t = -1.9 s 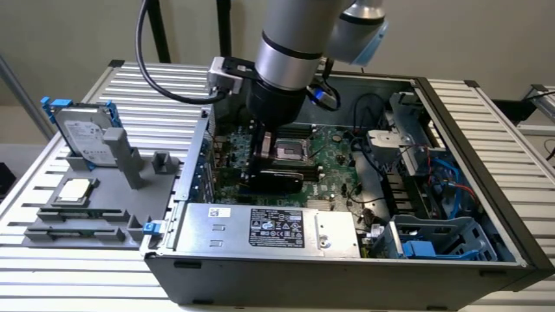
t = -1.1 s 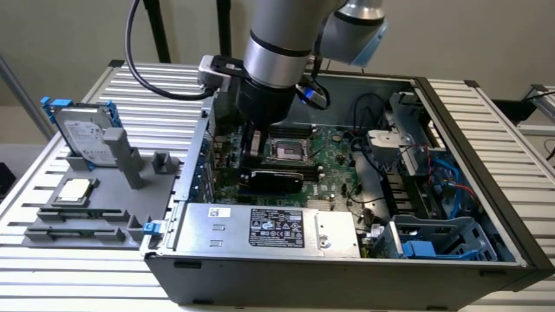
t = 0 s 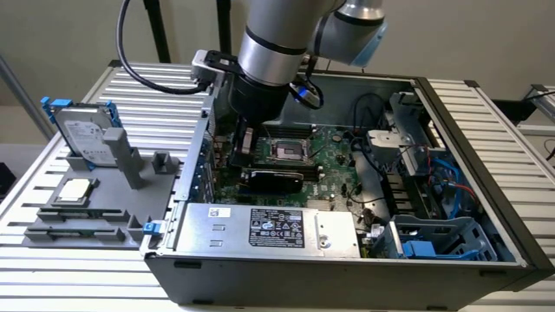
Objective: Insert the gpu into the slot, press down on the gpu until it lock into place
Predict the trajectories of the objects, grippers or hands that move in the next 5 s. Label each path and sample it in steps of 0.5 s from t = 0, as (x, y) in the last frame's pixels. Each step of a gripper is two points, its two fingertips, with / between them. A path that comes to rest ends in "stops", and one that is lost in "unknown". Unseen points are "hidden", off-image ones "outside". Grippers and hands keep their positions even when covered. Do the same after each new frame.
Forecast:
gripper: (237, 159)/(235, 169) (232, 157)/(230, 167) (227, 156)/(225, 166) (225, 154)/(222, 164) (223, 152)/(220, 162) (223, 152)/(219, 161) (226, 152)/(222, 162) (226, 151)/(222, 161) (225, 152)/(220, 161) stops

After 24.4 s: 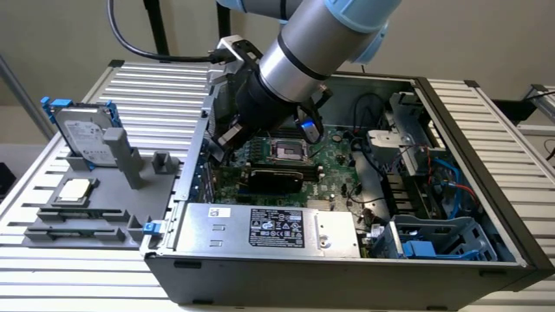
gripper: (223, 154)/(215, 161) (223, 153)/(215, 160) (224, 153)/(215, 160) (223, 152)/(215, 159) (223, 152)/(215, 159) (224, 151)/(215, 158) (224, 151)/(215, 157) (224, 149)/(216, 155) (226, 149)/(217, 155) (237, 149)/(229, 155) (243, 150)/(235, 156)

